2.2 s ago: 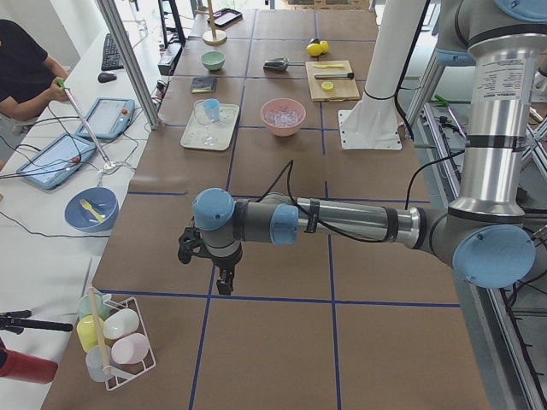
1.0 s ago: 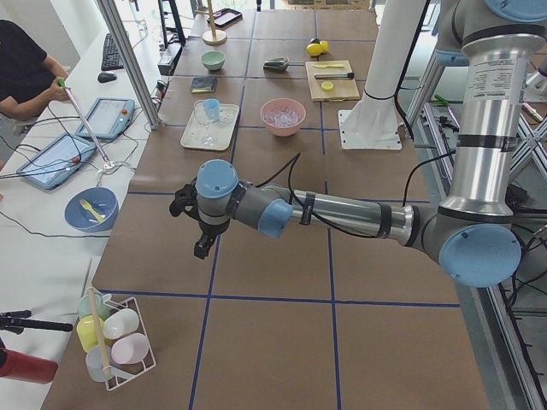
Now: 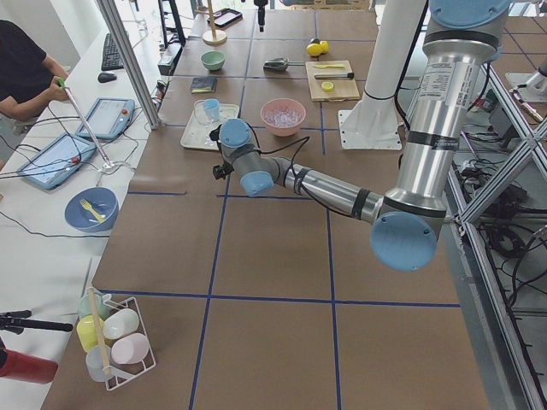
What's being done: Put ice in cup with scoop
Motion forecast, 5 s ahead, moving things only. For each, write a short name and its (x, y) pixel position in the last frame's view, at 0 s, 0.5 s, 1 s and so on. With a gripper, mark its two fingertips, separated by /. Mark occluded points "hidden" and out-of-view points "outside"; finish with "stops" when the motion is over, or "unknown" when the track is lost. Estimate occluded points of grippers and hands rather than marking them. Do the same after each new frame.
metal scoop: (279, 65) (279, 65) (279, 65) (279, 65) (279, 65) (279, 65) (279, 65) (272, 57) (258, 51) (250, 50) (249, 54)
robot's left gripper: (231, 169)/(253, 161) (248, 149)/(270, 145) (253, 141)/(275, 136) (259, 140)/(280, 135) stops
robot's right gripper: (264, 35)/(266, 29) (270, 47)/(274, 41) (283, 62)/(288, 54) (292, 65)/(296, 57) (295, 69)/(299, 61) (297, 70)/(299, 64) (297, 69)/(298, 66) (291, 63)/(291, 61) (277, 54)/(276, 52) (265, 55)/(263, 53) (266, 52)/(263, 51)

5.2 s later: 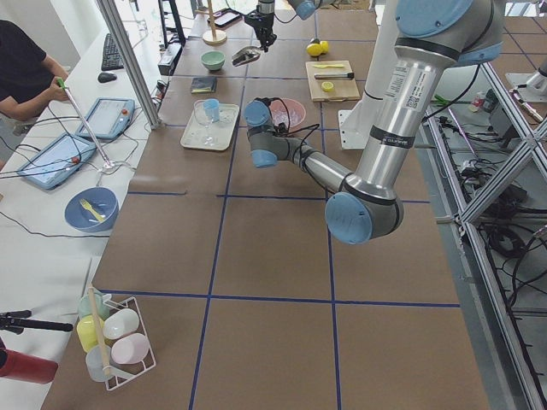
metal scoop: (249, 56) (252, 57) (256, 59) (261, 64) (267, 72) (273, 80) (276, 83) (279, 85) stops
robot's left gripper: (259, 139)/(280, 134) (259, 138)/(280, 133) (263, 137)/(283, 132) (272, 136)/(292, 133) (277, 138)/(297, 135) (275, 138)/(295, 135) (273, 136)/(292, 134) (274, 134)/(293, 131) (275, 134)/(294, 131) (277, 135)/(296, 132) (282, 136)/(301, 133)
robot's right gripper: (267, 51)/(265, 50) (269, 49)/(266, 47) (269, 45)/(265, 43) (276, 51)/(273, 50) (281, 56)/(277, 54) (283, 60)/(279, 59) (285, 64)/(281, 63) stops

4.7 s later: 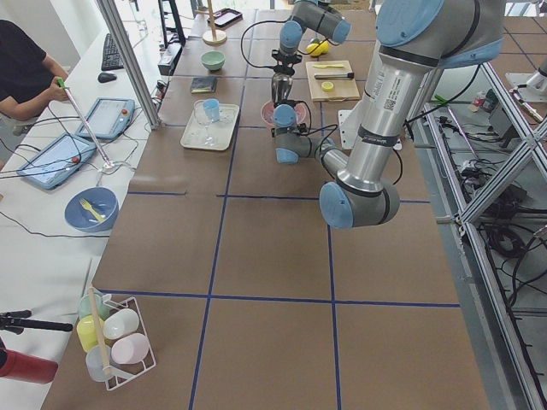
metal scoop: (281, 87) (281, 87) (282, 90) (283, 94) (284, 97) (284, 101) (285, 103) stops
robot's right gripper: (289, 63)/(285, 62) (288, 63)/(284, 62) (289, 63)/(284, 62) (288, 62)/(284, 62) (288, 66)/(284, 65) (289, 73)/(284, 72) (288, 78)/(284, 77) (288, 79)/(284, 79) (288, 83)/(284, 82) (289, 87)/(285, 86) (288, 90)/(284, 89)

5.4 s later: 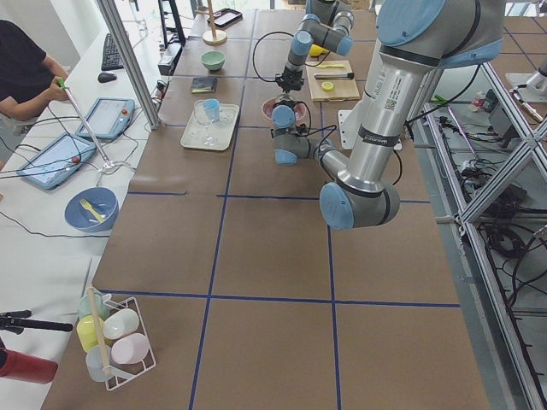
metal scoop: (285, 106) (284, 104) (283, 100) (282, 93) (270, 75) (259, 65) (249, 61) (238, 64) (230, 68) (226, 73) (225, 77)
scoopful of ice cubes: hidden (283, 107) (282, 103) (281, 96) (269, 77) (258, 66) (247, 62) (235, 66) (226, 70) (223, 75) (221, 80)
robot's left gripper: (280, 136)/(299, 133) (280, 137)/(299, 134) (279, 137)/(298, 134) (278, 137)/(297, 134) (263, 145)/(283, 142) (239, 155)/(260, 151) (205, 175)/(226, 166) (184, 198)/(205, 185) (177, 221)/(197, 204) (181, 231)/(199, 212) (181, 227)/(199, 208)
robot's right gripper: (288, 92)/(284, 92) (288, 95)/(284, 94) (287, 92)/(282, 91) (284, 85)/(280, 84) (277, 71)/(273, 71) (270, 64)/(266, 63) (264, 58)/(261, 57) (258, 59)/(255, 58) (252, 64)/(250, 62) (249, 66)/(246, 64) (250, 72)/(248, 69)

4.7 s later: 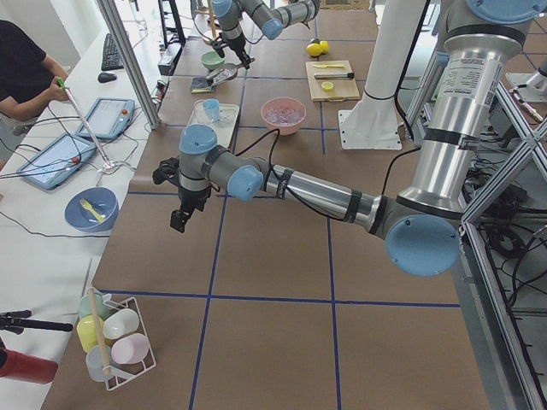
metal scoop: (225, 74) (226, 79) (227, 82) (229, 84) (230, 85) (232, 85) (233, 85) (233, 85) (233, 81) (235, 66) (249, 52)
scoopful of ice cubes: (221, 77) (221, 82) (222, 85) (223, 88) (222, 92) (218, 97) (215, 101) (213, 104) hidden hidden hidden
robot's right gripper: (249, 67)/(247, 65) (249, 74)/(247, 72) (248, 75)/(246, 73) (251, 76)/(250, 73) (256, 76)/(254, 74) (256, 76)/(255, 73) (257, 76)/(256, 73) (258, 76)/(256, 73) (257, 74)/(256, 71) (256, 57)/(255, 54) (266, 40)/(266, 37)

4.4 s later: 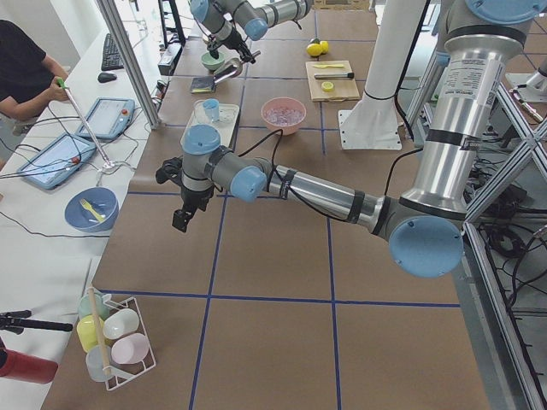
metal scoop: (232, 69) (245, 55) (259, 41) (269, 39) (276, 48) (280, 56) (280, 61) (279, 63) stops
robot's left gripper: (183, 230)/(201, 211) (187, 231)/(204, 211) (189, 234)/(206, 213) (191, 234)/(205, 212) stops
robot's right gripper: (256, 61)/(255, 58) (263, 42)/(262, 39) (282, 34)/(281, 32) (291, 42)/(291, 39) (300, 53)/(300, 51) (302, 58)/(302, 55) (301, 63)/(301, 60) (299, 64)/(299, 62) (298, 66)/(298, 63) (295, 66)/(295, 60) (287, 56)/(288, 45)

